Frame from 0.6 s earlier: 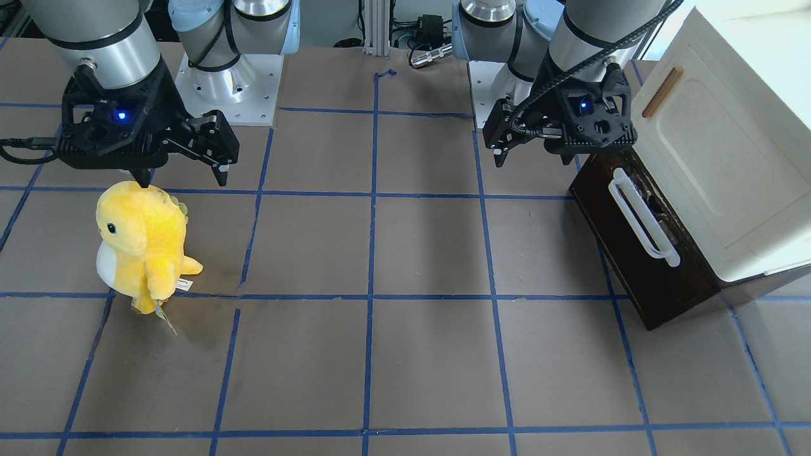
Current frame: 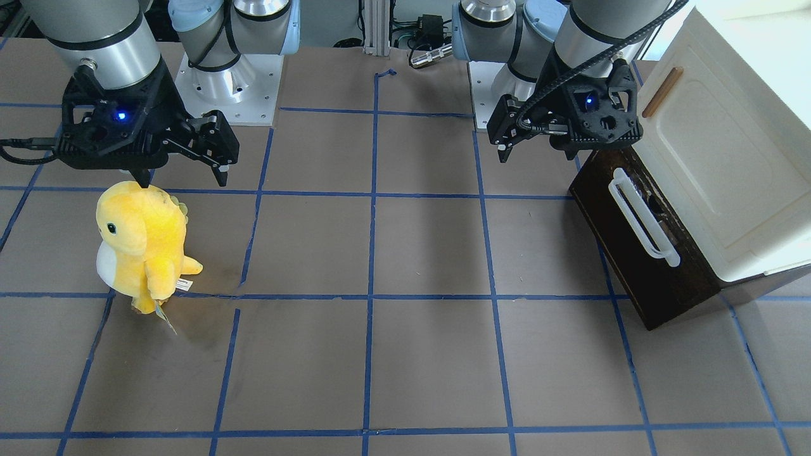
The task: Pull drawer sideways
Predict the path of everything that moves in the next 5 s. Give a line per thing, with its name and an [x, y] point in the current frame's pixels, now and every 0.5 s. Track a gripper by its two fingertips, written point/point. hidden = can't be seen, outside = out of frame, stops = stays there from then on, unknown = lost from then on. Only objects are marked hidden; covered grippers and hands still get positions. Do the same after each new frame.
robot's left gripper: [564, 155]/[504, 159] [564, 156]/[504, 159] [561, 159]/[501, 162] [534, 170]/[478, 175] [529, 190]/[479, 203] [558, 196]/[516, 211] [595, 210]/[560, 223] [630, 214]/[598, 224] [651, 214]/[618, 225] [643, 214]/[633, 218] [637, 215]/[628, 218]

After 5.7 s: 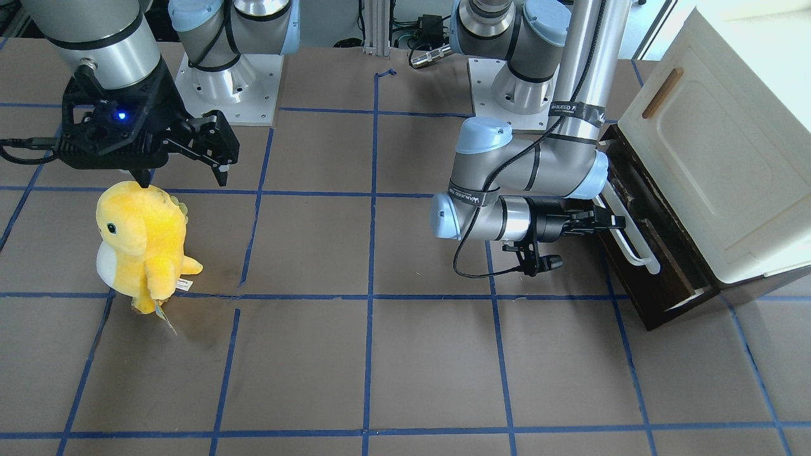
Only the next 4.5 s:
dark brown drawer with white handle: [645, 227] [640, 227] [635, 227] [631, 227] stops
robot's left gripper: [624, 222]/[616, 225] [611, 225]/[603, 227] [598, 226]/[590, 228] [590, 226]/[582, 229] [589, 224]/[581, 227] [584, 204]/[551, 215] [570, 174]/[520, 184] [554, 148]/[496, 155] [560, 158]/[502, 163] [560, 157]/[501, 162]

